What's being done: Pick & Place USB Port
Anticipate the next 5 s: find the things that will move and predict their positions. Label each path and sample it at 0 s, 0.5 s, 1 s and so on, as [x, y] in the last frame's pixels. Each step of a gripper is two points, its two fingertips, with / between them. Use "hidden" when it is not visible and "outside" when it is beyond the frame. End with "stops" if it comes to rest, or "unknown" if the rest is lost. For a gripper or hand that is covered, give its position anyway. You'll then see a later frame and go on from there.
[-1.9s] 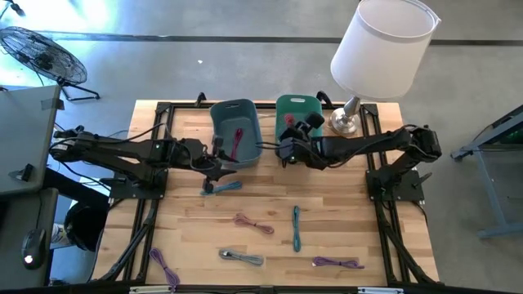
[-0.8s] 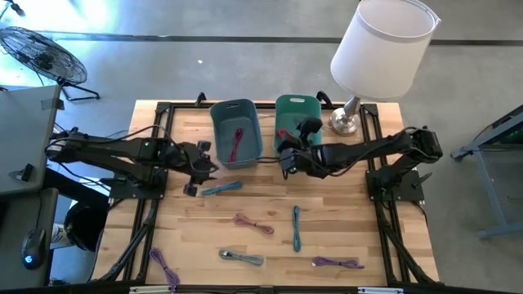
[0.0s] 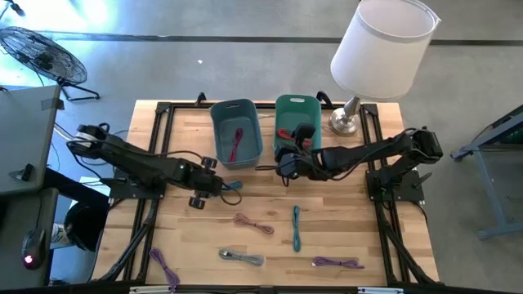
teal coiled cable: [221, 189] [221, 189] [221, 189] [221, 189] [221, 189] [217, 202] [222, 168] [226, 136] [237, 138] [237, 141] [237, 144]
robot's left gripper: [215, 180]/[212, 187] [217, 185]/[215, 192] [217, 185]/[215, 192] [214, 186]/[213, 193] [211, 190]/[211, 191] [206, 201]/[206, 202] [211, 157]/[211, 158] [212, 126]/[212, 126] [224, 129]/[223, 136] [227, 133]/[224, 142] [222, 179]/[216, 187]
robot's right gripper: [278, 145]/[285, 131] [277, 153]/[283, 139] [276, 157]/[282, 143] [276, 158]/[282, 144] [275, 163]/[281, 148] [277, 164]/[282, 149] [278, 164]/[282, 150] [280, 163]/[284, 151] [280, 163]/[284, 151] [280, 163]/[284, 151] [283, 189]/[282, 175]

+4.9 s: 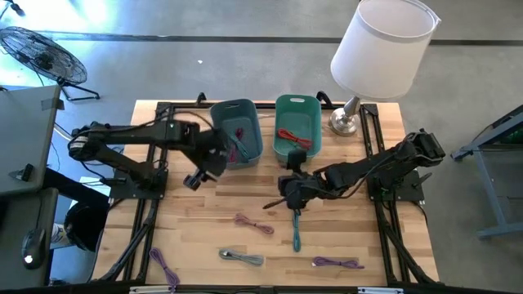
purple coiled cable: [337, 263] [337, 263] [337, 263] [337, 263] [337, 263] [330, 248] [317, 222] [304, 196] [296, 146] [294, 126] [295, 129]
robot's left gripper: [222, 173]/[216, 181] [218, 197]/[210, 204] [231, 219]/[225, 227] [243, 216]/[240, 227] [249, 222]/[246, 232] [249, 236]/[245, 247] [235, 261]/[229, 269] [236, 222]/[235, 228] [217, 176]/[221, 183] [216, 176]/[219, 182] [218, 181]/[220, 188]
robot's right gripper: [279, 181]/[280, 168] [309, 225]/[308, 211] [331, 264]/[330, 250] [340, 272]/[336, 257] [340, 274]/[338, 264] [330, 254]/[330, 253] [335, 235]/[335, 235] [307, 200]/[307, 200] [297, 134]/[297, 133] [296, 117]/[296, 117] [300, 122]/[300, 122]

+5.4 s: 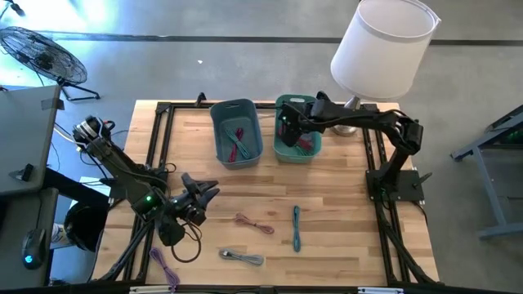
purple coiled cable: [165, 269] [165, 269] [165, 269] [165, 269] hidden hidden hidden hidden hidden hidden [200, 243]
robot's left gripper: [218, 182]/[220, 189] [214, 198]/[212, 205] [181, 226]/[175, 236] [160, 248]/[152, 257] [168, 262]/[161, 271] [168, 261]/[161, 269] [169, 262]/[161, 270] [168, 265]/[160, 274] [166, 264]/[161, 270] [169, 260]/[169, 260] [205, 240]/[204, 240]
robot's right gripper: [295, 128]/[300, 123] [274, 150]/[279, 138] [271, 179]/[271, 164] [273, 207]/[271, 192] [267, 217]/[265, 201] [271, 227]/[268, 211] [271, 229]/[269, 211] [271, 228]/[269, 211] [270, 229]/[269, 211] [270, 229]/[268, 212] [272, 236]/[267, 219]

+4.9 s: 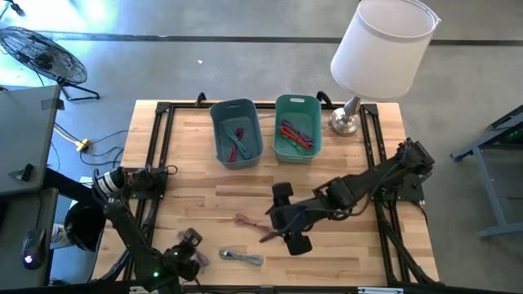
purple coiled cable: [194, 251] [227, 212] [239, 180] [265, 184] [271, 192] [271, 197] [270, 200] [269, 202] [272, 202] [293, 181] [290, 146]
robot's left gripper: [195, 246]/[195, 247] [229, 208]/[229, 209] [238, 175]/[238, 176] [268, 175]/[268, 176] [278, 190]/[278, 191] [277, 193]/[276, 193] [275, 196]/[275, 197] [274, 199]/[274, 199] [274, 197]/[271, 204] [260, 162]/[259, 174] [242, 160]/[243, 171]
robot's right gripper: [271, 234]/[266, 216] [284, 245]/[279, 228] [301, 232]/[301, 216] [301, 225]/[303, 210] [296, 205]/[301, 192] [282, 199]/[287, 186] [270, 216]/[272, 201] [263, 212]/[263, 205] [266, 205]/[266, 205] [285, 170]/[286, 169] [299, 124]/[300, 123]

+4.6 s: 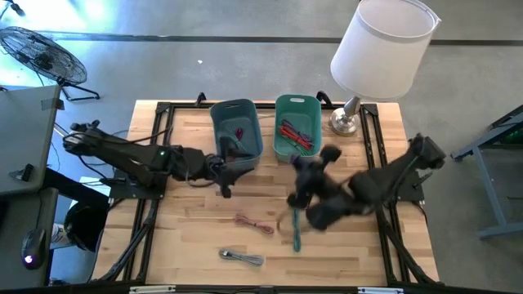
purple coiled cable: [297, 169] [289, 140] [284, 129] stops
robot's left gripper: [254, 155]/[254, 168] [241, 163]/[241, 175] [236, 167]/[235, 178] [233, 169]/[232, 179] [228, 175]/[225, 185] [230, 190]/[225, 199] [233, 199]/[227, 208] [235, 204]/[229, 214] [238, 208]/[232, 218] stops
robot's right gripper: [290, 157]/[291, 156] [297, 122]/[297, 122] [289, 124]/[293, 120] [270, 141]/[275, 129] [292, 202]/[286, 190] [302, 223]/[295, 215] [309, 231]/[303, 226] [302, 236]/[295, 233] stops

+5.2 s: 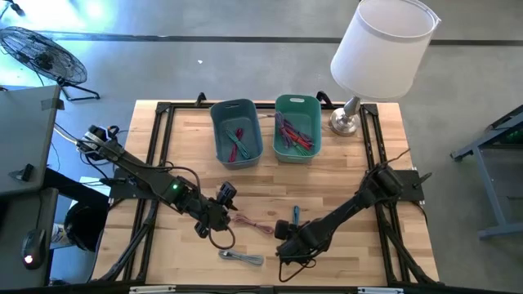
teal coiled cable: [297, 229] [289, 217] [288, 227] [280, 253] [261, 253] [252, 246] [244, 238] [246, 220] [244, 190] [242, 161] [240, 137]
robot's left gripper: [237, 210]/[231, 219] [246, 209]/[240, 219] [256, 213]/[250, 222] [259, 215]/[255, 223] [259, 218]/[255, 227] [256, 233]/[251, 243] [255, 236]/[250, 245] [256, 214]/[256, 215] [244, 156]/[244, 157] [233, 139]/[233, 140] [235, 133]/[232, 139]
robot's right gripper: [302, 235]/[295, 233] [291, 222]/[291, 222] [287, 219]/[287, 219] [279, 254]/[279, 253] [259, 257]/[259, 256] [250, 250]/[250, 249] [243, 239]/[243, 239] [243, 238]/[241, 228] [261, 230]/[261, 219] [279, 211]/[281, 199] [279, 204]/[280, 191]

